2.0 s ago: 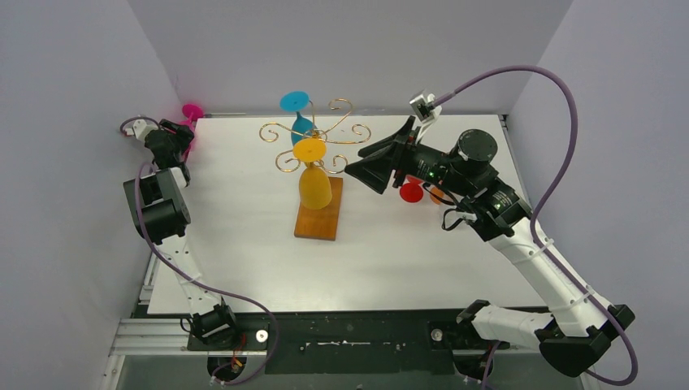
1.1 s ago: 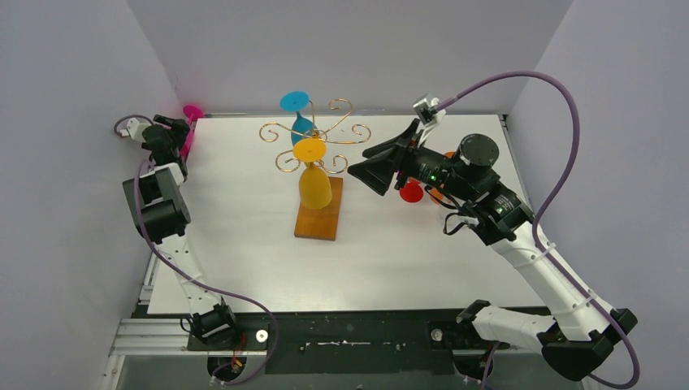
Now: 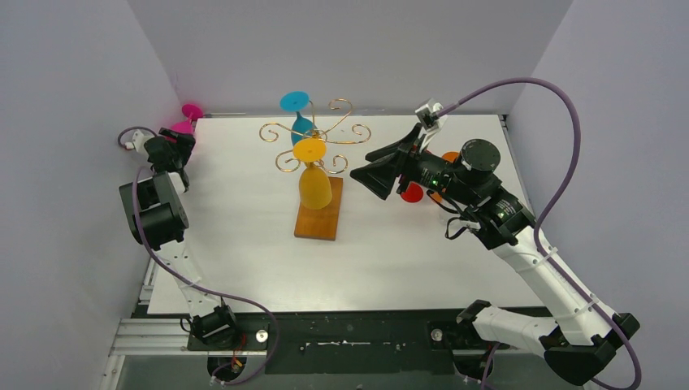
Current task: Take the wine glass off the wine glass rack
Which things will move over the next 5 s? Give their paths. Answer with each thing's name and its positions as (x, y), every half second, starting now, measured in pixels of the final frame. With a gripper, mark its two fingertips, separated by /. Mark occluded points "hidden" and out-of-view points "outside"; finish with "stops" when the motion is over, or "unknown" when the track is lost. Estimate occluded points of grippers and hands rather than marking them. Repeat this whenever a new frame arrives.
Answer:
pink wine glass: (183, 130) (183, 130) (183, 129) (186, 129) (189, 131) (190, 139) (205, 165) (233, 183) (252, 185) (272, 187) (289, 190)
robot's left gripper: (181, 151)/(189, 136) (172, 148)/(178, 134) (177, 142)/(179, 136) (188, 136)/(188, 135) (192, 137)/(192, 136) (190, 133)/(191, 132) (194, 131)/(195, 131) (197, 157)/(211, 149) (238, 177)/(258, 173) (252, 168)/(272, 170) (280, 173)/(298, 174)
robot's right gripper: (352, 170)/(366, 155) (352, 169)/(366, 153) (348, 168)/(362, 153) (348, 168)/(362, 153) (351, 169)/(364, 154) (361, 172)/(373, 155) (371, 175)/(381, 158) (380, 178)/(389, 161) (373, 177)/(385, 164) (372, 177)/(385, 165) (367, 180)/(381, 169)

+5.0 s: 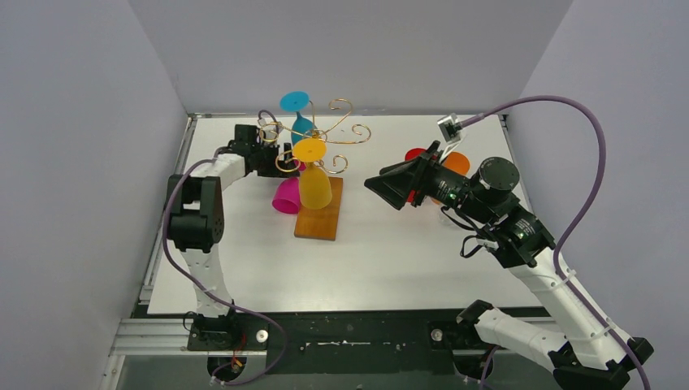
pink wine glass: (290, 190) (287, 192) (277, 203) (267, 213) (267, 236) (285, 264) (299, 267) (306, 265) (304, 264) stops
robot's left gripper: (280, 173)/(298, 174) (292, 176)/(300, 175) (292, 181)/(294, 181) (274, 193)/(276, 192) (267, 210)/(268, 209) (284, 235)/(285, 233) (306, 247)/(307, 245) (306, 239)/(306, 237) (306, 237)/(305, 235) stops
robot's right gripper: (367, 180)/(381, 169) (367, 180)/(381, 170) (368, 179)/(381, 170) (377, 187)/(389, 177) (384, 222)/(396, 204) (385, 252)/(397, 226) (373, 269)/(381, 244) (336, 310)/(340, 280) (317, 295)/(327, 268) (315, 274)/(320, 267) (316, 268)/(319, 263)

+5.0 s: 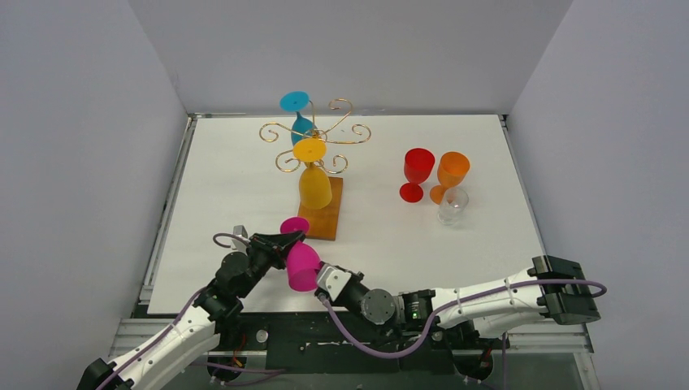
pink wine glass: (301, 260) (301, 257) (301, 255) (313, 257) (326, 258) (358, 245) (405, 218) (413, 207) (418, 198) (423, 194) (427, 192)
robot's left gripper: (304, 233)/(303, 231) (300, 232)/(300, 229) (300, 230)/(299, 228) (301, 239)/(297, 223) (288, 246)/(296, 229) (284, 246)/(299, 232) (277, 240)/(296, 230) (274, 237)/(296, 230) (278, 237)/(300, 232) (286, 231)/(308, 231) (283, 221)/(306, 224)
robot's right gripper: (316, 267)/(319, 262) (312, 263)/(317, 257) (315, 254)/(317, 252) (312, 254)/(314, 252) (338, 251)/(341, 250) (378, 237)/(381, 236) (424, 218)/(427, 218) (433, 201)/(435, 201) (436, 194)/(439, 195) (429, 194)/(444, 194) (423, 167)/(448, 167)

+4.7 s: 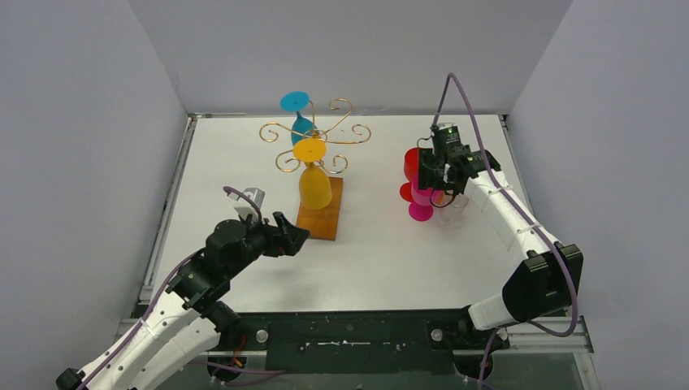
yellow wine glass: (313, 179) (313, 179) (313, 179) (313, 179) (313, 179) (313, 179) (312, 179) (298, 180) (295, 181) (298, 185) (302, 198)
robot's left gripper: (285, 229)/(308, 231) (283, 219)/(305, 220) (287, 223)/(306, 219) (293, 223)/(309, 218) (296, 220)/(311, 215) (298, 218)/(312, 213) (297, 218)/(311, 213) (296, 218)/(310, 214) (291, 222)/(305, 220) (284, 219)/(300, 219) (265, 211)/(285, 213)
robot's right gripper: (424, 186)/(445, 185) (399, 160)/(428, 148) (318, 198)/(337, 164) (308, 186)/(316, 156) (309, 177)/(315, 149) (311, 169)/(314, 151) (307, 159)/(308, 151) (303, 157)/(303, 154) (300, 159)/(300, 156) (305, 158)/(305, 156) (310, 172)/(310, 169)

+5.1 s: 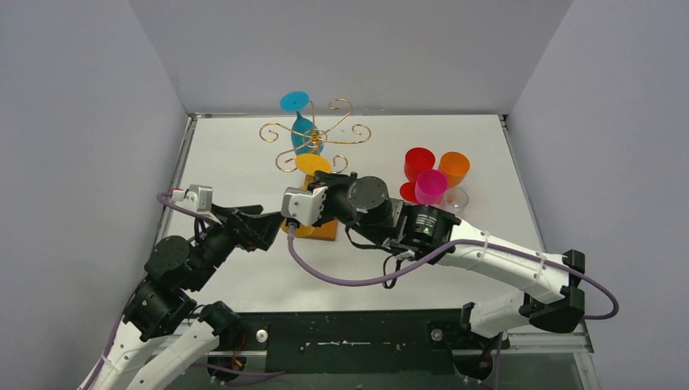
yellow wine glass: (304, 203) (312, 228) (315, 238) (316, 246) (317, 250) (315, 259) (309, 255) (304, 249) (302, 244) stops
robot's left gripper: (263, 206)/(285, 211) (303, 207)/(319, 223) (326, 208)/(334, 221) (334, 216)/(336, 219) (336, 218)/(338, 220) (330, 227)/(331, 228) (306, 223)/(307, 222) (295, 228)/(294, 226) stops
robot's right gripper: (313, 176)/(314, 173) (327, 200)/(327, 197) (335, 207)/(336, 204) (338, 213)/(339, 210) (339, 216)/(340, 212) (342, 231)/(354, 201) (342, 236)/(361, 208) (327, 262)/(341, 235) (317, 264)/(330, 242) (316, 244)/(321, 237) (314, 239)/(317, 236)

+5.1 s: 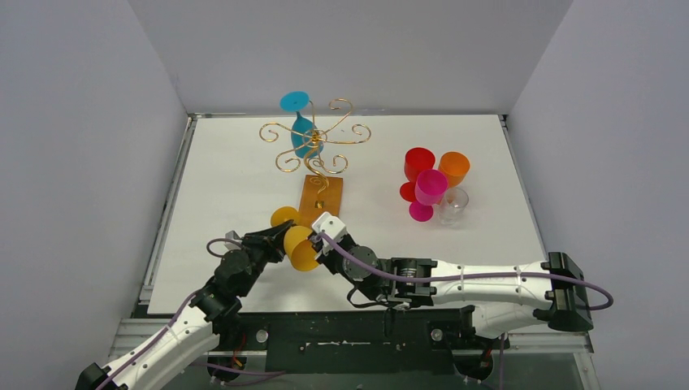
yellow wine glass: (298, 242) (298, 242) (298, 243) (297, 244) (306, 243) (336, 234) (365, 227) (389, 209) (383, 193) (384, 187) (384, 185)
robot's left gripper: (294, 223)/(293, 221) (296, 222)/(295, 220) (296, 221)/(294, 218) (296, 221)/(292, 215) (303, 230)/(295, 214) (308, 222)/(315, 209) (300, 220)/(323, 216) (266, 215)/(297, 217) (252, 228)/(286, 231) stops
robot's right gripper: (314, 238)/(317, 235) (308, 243)/(314, 237) (314, 238)/(317, 235) (315, 238)/(317, 235) (324, 235)/(326, 233) (352, 227)/(354, 226) (391, 220)/(393, 219) (405, 205)/(407, 205) (397, 188)/(400, 188) (401, 182)/(403, 181) (398, 181)/(403, 180)

